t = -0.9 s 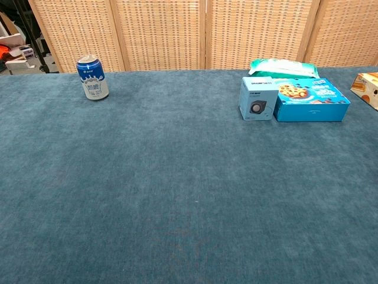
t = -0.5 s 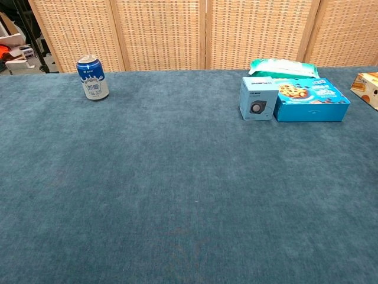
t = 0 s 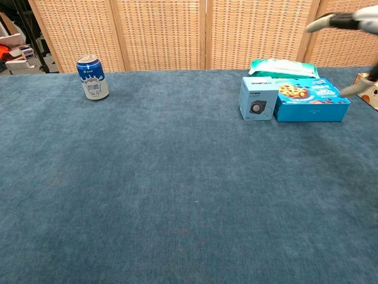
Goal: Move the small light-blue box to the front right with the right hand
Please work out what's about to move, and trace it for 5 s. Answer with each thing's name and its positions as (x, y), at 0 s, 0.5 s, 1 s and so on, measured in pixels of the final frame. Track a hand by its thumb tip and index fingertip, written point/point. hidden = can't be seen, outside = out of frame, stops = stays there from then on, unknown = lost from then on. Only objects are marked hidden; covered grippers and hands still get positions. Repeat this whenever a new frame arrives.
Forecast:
small light-blue speaker box: (258, 98) (258, 98) (257, 98) (255, 95) (276, 97) (354, 160) (377, 209) (351, 184) (351, 184) (351, 184) (350, 179)
right five-fingered robot hand: (341, 93)/(307, 30) (284, 100)/(261, 54) (260, 104)/(244, 65) (251, 101)/(246, 70) (278, 103)/(263, 69) (370, 167)/(331, 127) (377, 204)/(357, 178) (363, 159)/(304, 106) (376, 184)/(323, 126) (366, 201)/(312, 130) (365, 188)/(327, 143)

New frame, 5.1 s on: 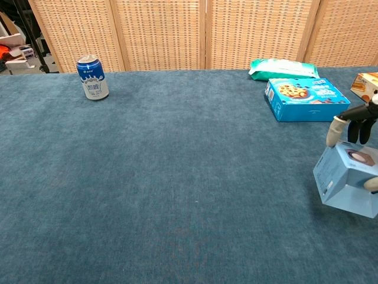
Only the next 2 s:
small light-blue speaker box: (350, 178) (344, 198) (353, 206) (348, 186) (348, 186)
right five-fingered robot hand: (365, 186)/(330, 146) (351, 185)/(310, 165) (363, 195)/(320, 178) (365, 152)/(308, 103) (372, 120)/(323, 50)

